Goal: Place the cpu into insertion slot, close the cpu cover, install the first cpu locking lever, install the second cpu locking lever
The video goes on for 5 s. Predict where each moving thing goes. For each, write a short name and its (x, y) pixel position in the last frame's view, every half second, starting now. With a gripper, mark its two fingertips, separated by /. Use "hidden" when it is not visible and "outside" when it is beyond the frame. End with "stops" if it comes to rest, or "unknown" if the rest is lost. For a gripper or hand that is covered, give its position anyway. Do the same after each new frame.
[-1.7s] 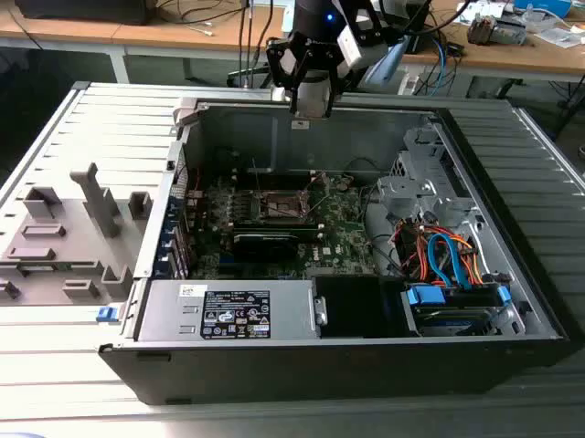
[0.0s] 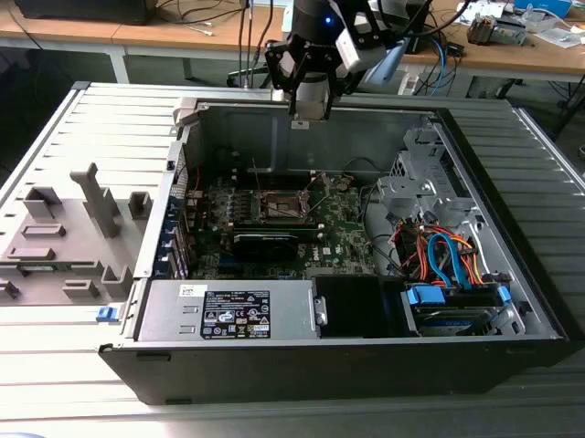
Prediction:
silver square CPU: (310, 110) (309, 112) (308, 114) (306, 116) (305, 117) (304, 118) stops
gripper: (324, 115)/(294, 114) (321, 119)/(291, 117) (320, 120)/(291, 118) (320, 121)/(290, 119) (319, 122)/(290, 121) (318, 123)/(289, 121) stops

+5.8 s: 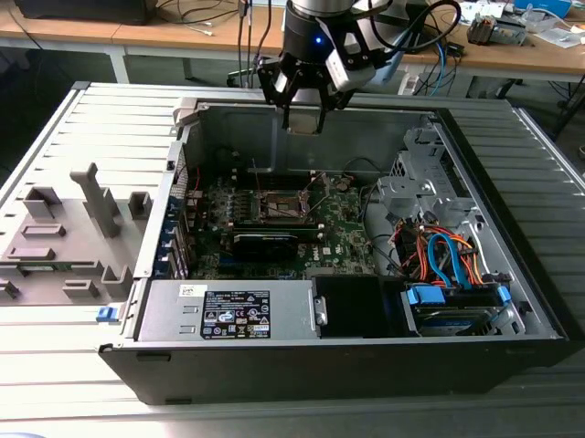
silver square CPU: (303, 124) (302, 125) (302, 127) (301, 128) (301, 129) (300, 130) (300, 132) (299, 133) (299, 134) (298, 138) (297, 140)
gripper: (317, 129)/(287, 127) (316, 130)/(287, 128) (316, 132)/(287, 130) (315, 133)/(286, 131) (314, 134)/(285, 133) (314, 135)/(285, 133) (314, 136)/(285, 134) (314, 137)/(284, 135) (313, 139)/(284, 137) (312, 141)/(283, 140) (312, 144)/(282, 142)

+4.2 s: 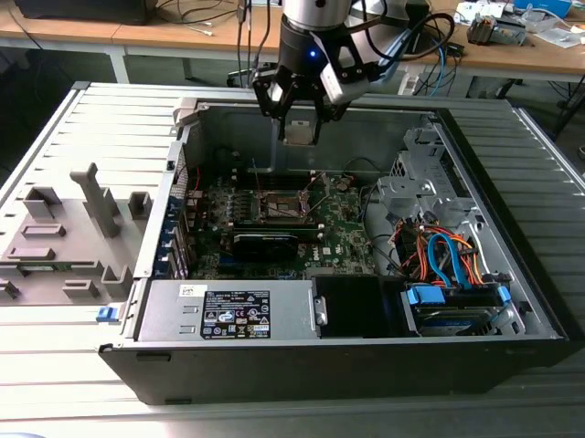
gripper: (313, 140)/(284, 138) (312, 142)/(283, 141) (312, 144)/(282, 143) (311, 145)/(282, 144) (311, 147)/(282, 145) (311, 148)/(282, 147) stops

